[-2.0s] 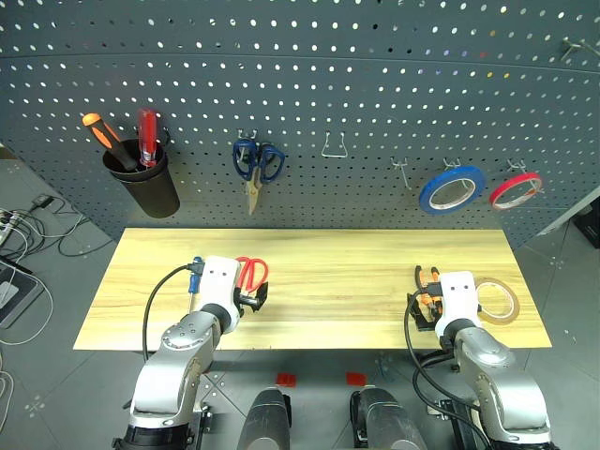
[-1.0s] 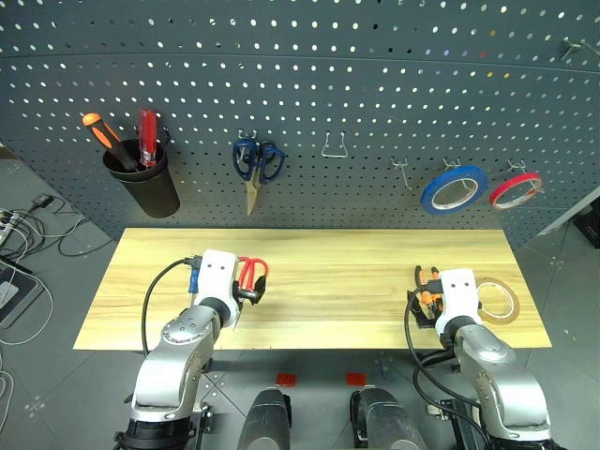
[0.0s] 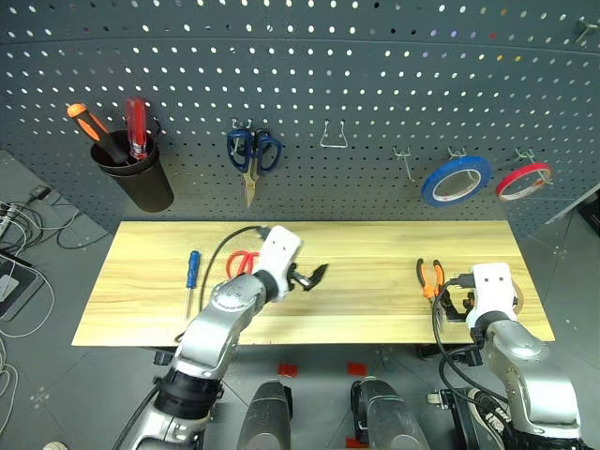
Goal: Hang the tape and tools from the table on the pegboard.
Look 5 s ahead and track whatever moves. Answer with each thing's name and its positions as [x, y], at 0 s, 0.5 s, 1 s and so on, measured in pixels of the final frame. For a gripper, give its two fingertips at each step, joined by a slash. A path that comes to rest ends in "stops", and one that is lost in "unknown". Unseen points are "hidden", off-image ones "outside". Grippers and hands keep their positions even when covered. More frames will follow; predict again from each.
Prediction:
yellow tape roll: [499, 297] [489, 269] hidden hidden hidden hidden [406, 188] [406, 183] [401, 188] [398, 192] [397, 178]
orange-handled pliers: [433, 289] [427, 271] [429, 266] [431, 262] hidden hidden hidden [431, 292] [430, 298] hidden [432, 280]
red-handled scissors: [242, 280] [226, 274] [224, 271] [222, 268] [225, 270] [232, 274] [238, 278] [240, 282] [243, 286] [244, 286] [239, 278]
blue screwdriver: [191, 281] [171, 278] [167, 275] [164, 272] [168, 274] [177, 279] [186, 283] [189, 286] [192, 289] [193, 289] [187, 283]
left gripper: [281, 244]/[328, 264] [400, 235]/[418, 276] [415, 234]/[429, 276] [429, 232]/[440, 276] [409, 227]/[424, 268] [372, 218]/[395, 255] [336, 210]/[367, 241] [338, 200]/[370, 229] [341, 202]/[373, 233] [335, 235]/[360, 269] [342, 254]/[361, 292]
right gripper: [442, 291]/[501, 287] [450, 275]/[514, 273] [461, 270]/[506, 268] [472, 264]/[498, 263] [453, 251]/[469, 249] [415, 233]/[428, 228] [377, 215]/[387, 207] [378, 207]/[391, 201] [364, 243]/[398, 215] [382, 262]/[418, 244] [417, 255]/[470, 254]

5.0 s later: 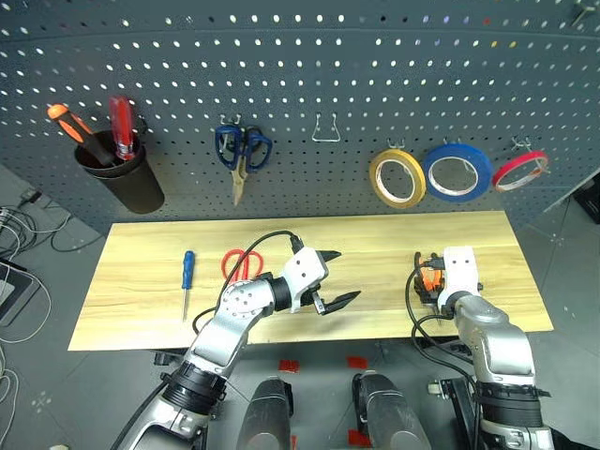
yellow tape roll: [397, 178] [402, 165] [403, 159] [405, 159] [407, 170] [415, 185] [419, 191] [418, 192] [419, 193] [421, 194] [417, 190]
orange-handled pliers: [432, 280] [433, 273] [434, 268] [407, 248] [364, 184] [355, 96] [363, 65] [362, 96] [361, 116] [361, 132] [360, 130]
red-handled scissors: [239, 278] [233, 271] [231, 268] [230, 268] [231, 270] hidden [255, 278] stops
blue screwdriver: [187, 283] [179, 275] [176, 272] [175, 272] [182, 275] [196, 276] [202, 277] hidden hidden [204, 278] [203, 275]
left gripper: [342, 254]/[361, 292] [343, 254]/[361, 292] [346, 255]/[366, 294] [336, 247]/[361, 282] [307, 216]/[343, 242] [284, 176]/[329, 194] [275, 147]/[323, 162] [277, 148]/[324, 164] [279, 153]/[326, 168] [278, 163]/[324, 178] [228, 244]/[277, 247]
right gripper: [417, 255]/[470, 254] [418, 245]/[463, 246] [419, 242]/[452, 242] [389, 223]/[418, 224] [343, 160]/[376, 162] [334, 75]/[373, 73] [341, 53]/[383, 45] [340, 86]/[380, 80] [336, 116]/[379, 105] [337, 143]/[382, 127] [341, 247]/[374, 213]

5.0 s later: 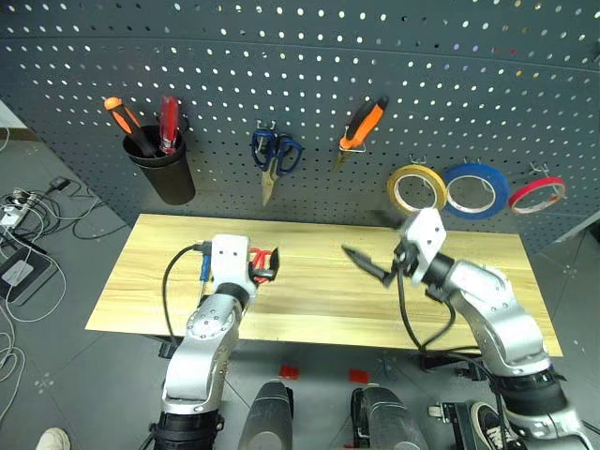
yellow tape roll: [417, 190] [425, 166] [428, 151] [430, 151] [432, 150] [430, 167] [432, 184] [429, 187] [429, 187] [429, 187] [439, 173]
orange-handled pliers: [360, 130] [362, 93] [359, 67] [359, 65] [361, 64] [366, 93] [377, 119] [375, 122] [375, 122] [375, 122] [382, 98]
red-handled scissors: [255, 278] [247, 261] [239, 254] [248, 254] [259, 254] [265, 211] [257, 168] [273, 166] [275, 172] [276, 156] [276, 136]
blue screwdriver: [203, 275] [192, 259] [184, 252] [182, 252] [182, 252] hidden hidden hidden hidden hidden [203, 255]
left gripper: [228, 244]/[277, 247] [216, 263]/[255, 267] [231, 266]/[247, 268] [243, 265]/[250, 266] [255, 263]/[262, 265] [254, 225]/[264, 227] [243, 186]/[254, 188] [262, 184]/[271, 187] [247, 191]/[277, 202] [189, 240]/[245, 243] [155, 244]/[211, 247]
right gripper: [341, 247]/[374, 213] [317, 305]/[330, 258] [309, 300]/[324, 254] [308, 287]/[324, 242] [308, 275]/[326, 232] [318, 241]/[341, 201] [321, 205]/[348, 170] [326, 208]/[355, 172] [327, 204]/[357, 172] [322, 244]/[347, 206] [279, 281]/[294, 227]

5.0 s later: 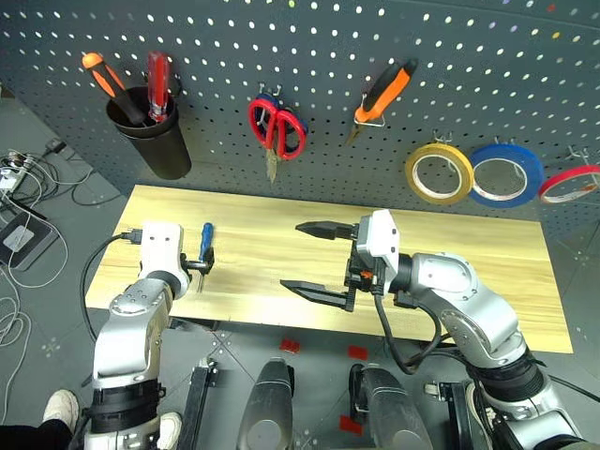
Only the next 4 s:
yellow tape roll: [439, 173] [446, 152] [447, 147] [451, 149] [447, 166] [451, 186] stops
orange-handled pliers: [382, 98] [382, 64] [380, 56] [384, 57] [387, 83] [396, 111] [393, 115] stops
red-handled scissors: [276, 136] [259, 111] [251, 103] [252, 103] [270, 120] [293, 140] stops
blue screwdriver: [203, 255] [190, 244] [192, 240] [205, 238] [225, 191] hidden [178, 61] [181, 127] [195, 123]
left gripper: [155, 244]/[211, 247] [165, 234]/[217, 237] [191, 231]/[203, 233] [201, 226]/[213, 228] [220, 182]/[232, 184] [157, 11]/[172, 13] [172, 66]/[185, 67] [150, 80]/[197, 80] [163, 90]/[232, 93]
right gripper: [279, 281]/[294, 227] [273, 271]/[292, 222] [272, 262]/[292, 214] [279, 253]/[300, 206] [310, 217]/[340, 181] [294, 173]/[331, 139] [294, 172]/[332, 139] [300, 181]/[336, 145] [326, 185]/[363, 153]

